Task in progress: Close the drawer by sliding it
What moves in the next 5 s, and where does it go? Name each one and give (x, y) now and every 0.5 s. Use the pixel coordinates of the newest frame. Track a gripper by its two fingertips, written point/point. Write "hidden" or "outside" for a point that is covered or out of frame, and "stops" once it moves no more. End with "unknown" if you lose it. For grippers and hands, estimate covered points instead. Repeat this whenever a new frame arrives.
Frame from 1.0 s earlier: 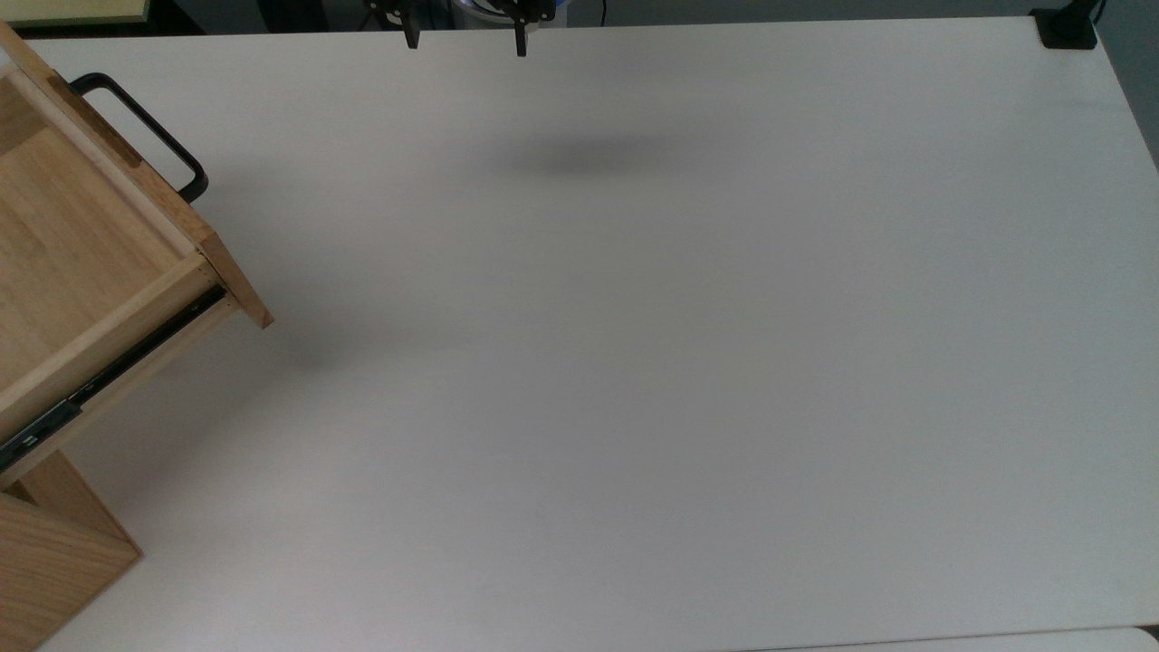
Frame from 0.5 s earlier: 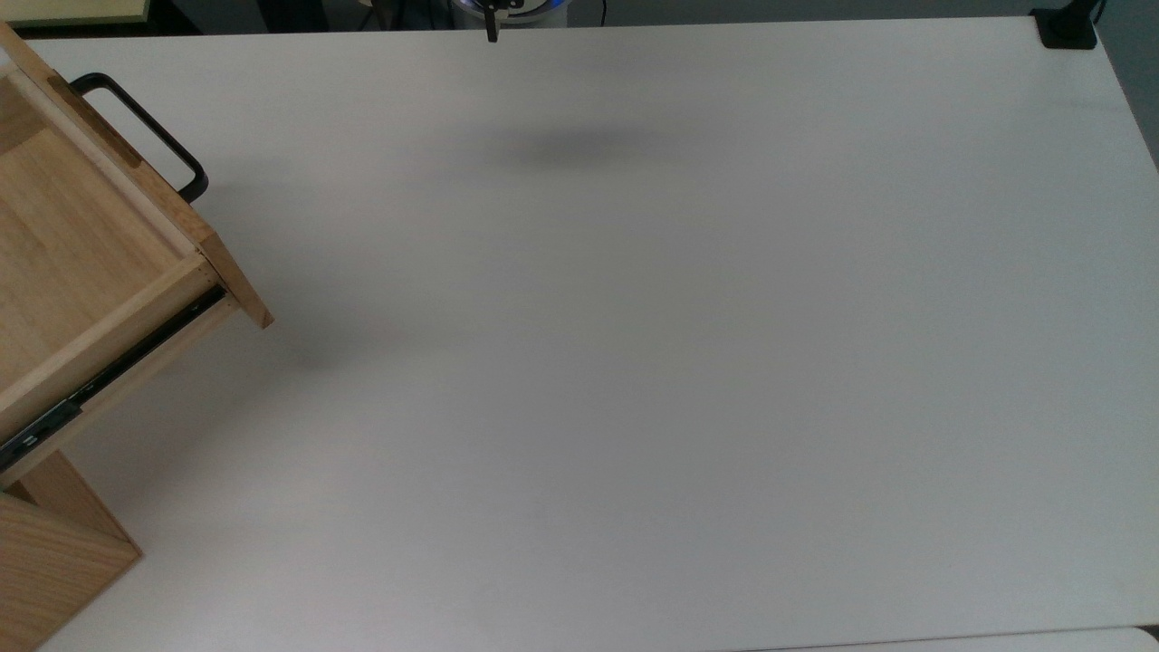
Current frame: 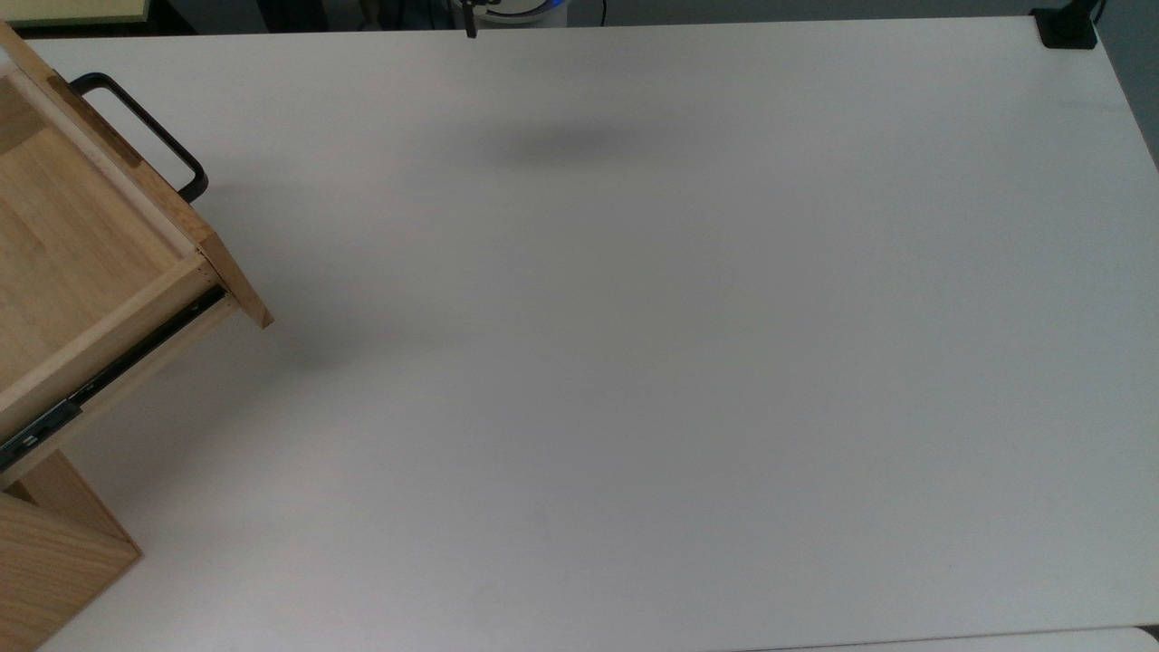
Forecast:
wooden drawer with black handle: (94, 268) (94, 268) (94, 268) (94, 268) (84, 279) (49, 350) (36, 396) (31, 410) (24, 441) (20, 457) (16, 469)
gripper: (376, 17)/(469, 29) (364, 29)/(384, 36) (322, 67)/(328, 70) (273, 127)/(279, 131) (198, 185)/(203, 189) (87, 220)/(93, 225) (1, 241)/(7, 246) outside/(0, 273) outside outside outside

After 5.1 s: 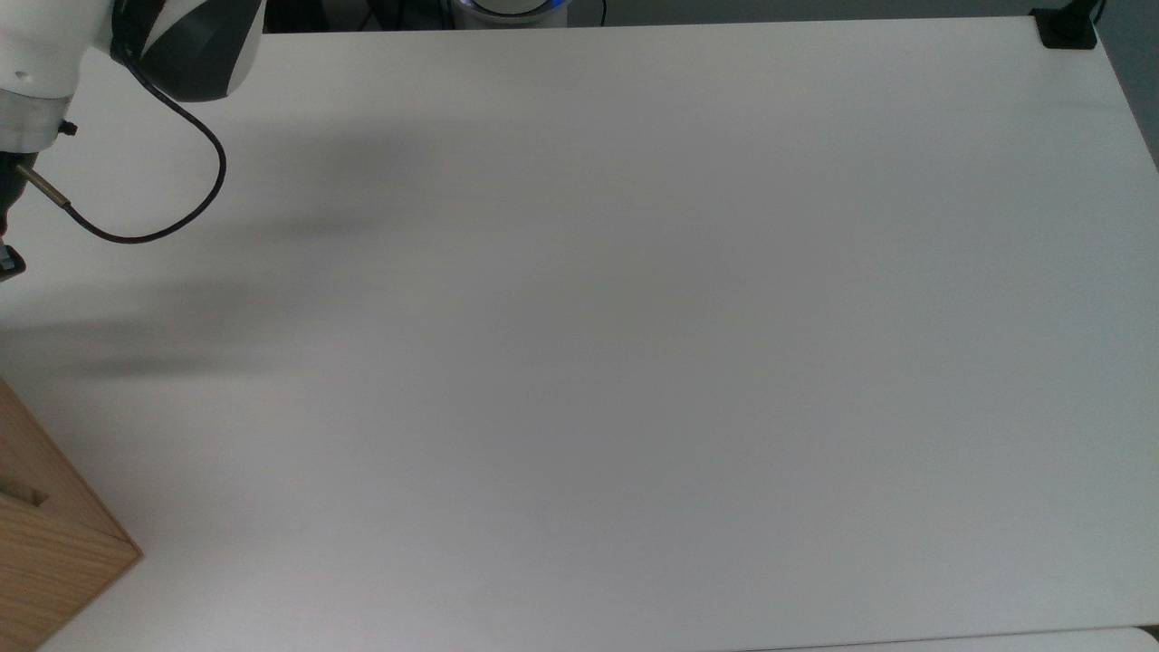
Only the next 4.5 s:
gripper: outside outside outside (94, 282)/(133, 312) (234, 193)/(326, 229) (332, 143)/(431, 156) (400, 146)/(502, 147) (398, 139)/(499, 140) (346, 113)/(448, 115) (373, 117)/(476, 118)

